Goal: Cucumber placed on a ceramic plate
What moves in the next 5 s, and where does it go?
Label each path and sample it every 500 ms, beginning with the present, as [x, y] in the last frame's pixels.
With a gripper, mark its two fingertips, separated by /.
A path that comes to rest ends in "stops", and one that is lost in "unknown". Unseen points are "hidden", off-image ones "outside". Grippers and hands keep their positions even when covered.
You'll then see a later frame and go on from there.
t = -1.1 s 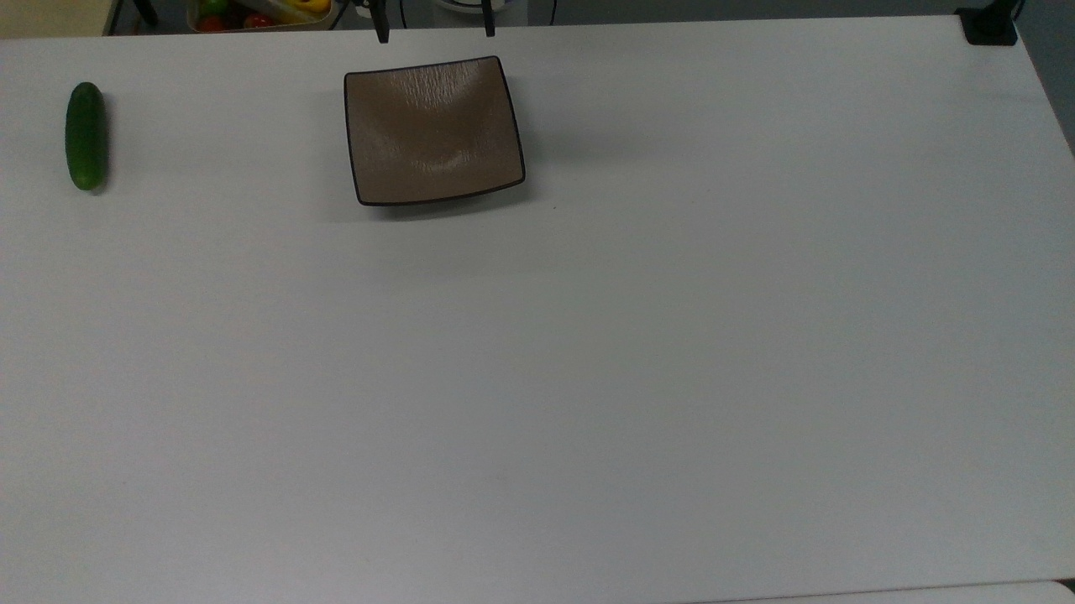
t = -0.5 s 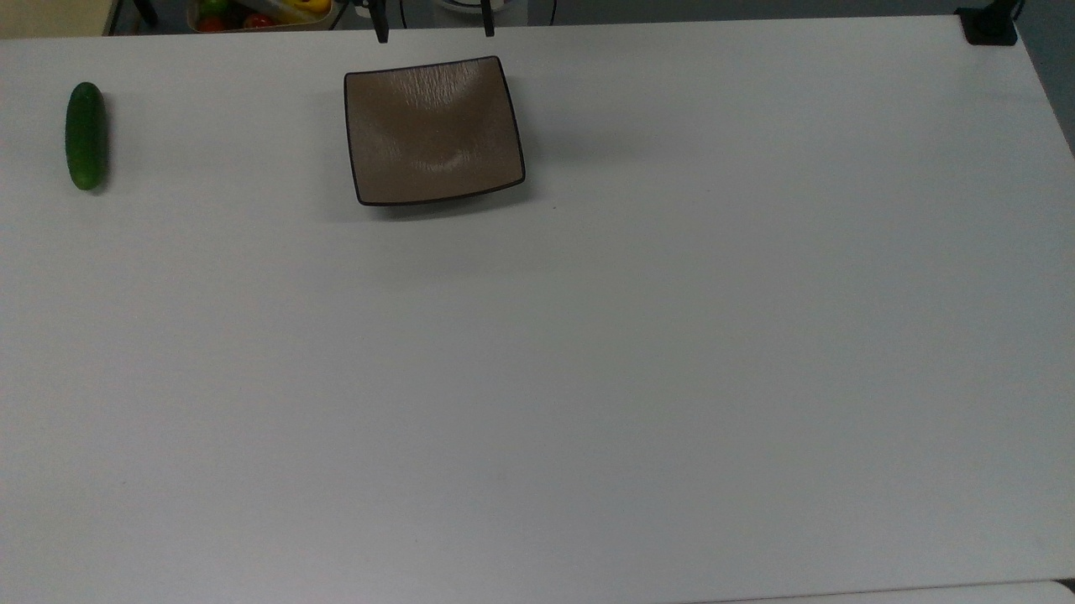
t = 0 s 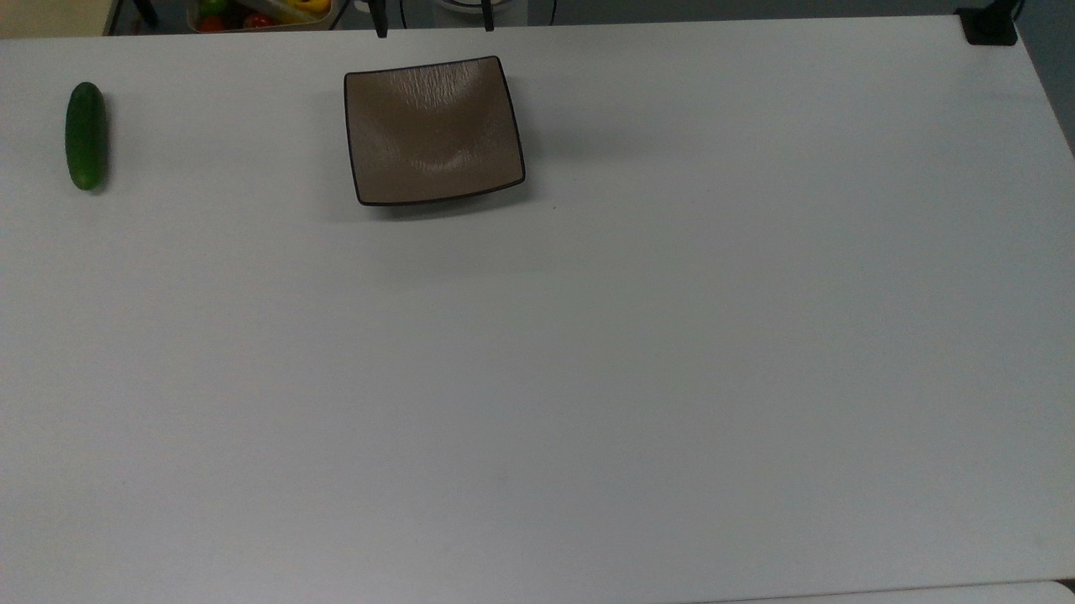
green cucumber: [86, 136] [86, 136] [86, 136] [86, 136] [86, 136] [86, 136] [86, 136] [86, 136] [87, 136] [96, 112] [150, 65]
gripper: [388, 28]/[484, 22] [380, 10]/outside [299, 0]/outside outside [13, 1]/[105, 9] [24, 64]/[104, 73] [35, 105]/[110, 115] [44, 122]/[116, 131] [73, 135]/[107, 139] [78, 116]/[114, 119] [137, 60]/[176, 57]

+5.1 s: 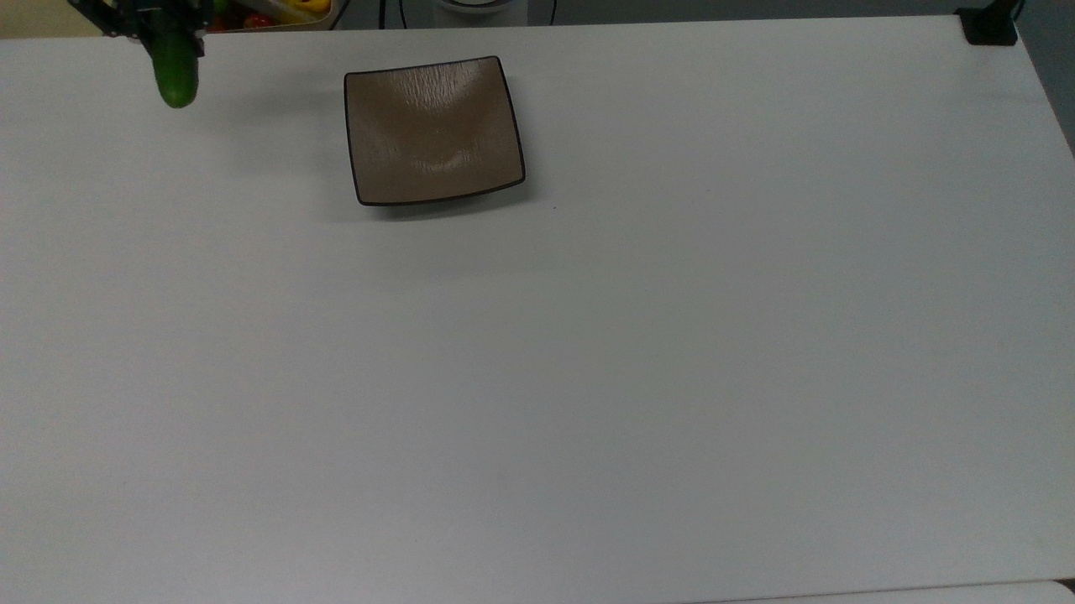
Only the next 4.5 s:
green cucumber: [170, 50] [297, 64] [380, 80] [416, 101] [424, 138] stops
gripper: [166, 53]/[205, 49] [295, 61]/[333, 54] [368, 70]/[403, 61] [399, 97]/[431, 88] [405, 136]/[438, 129] [388, 131]/[455, 118] [395, 80]/[477, 79] outside outside outside

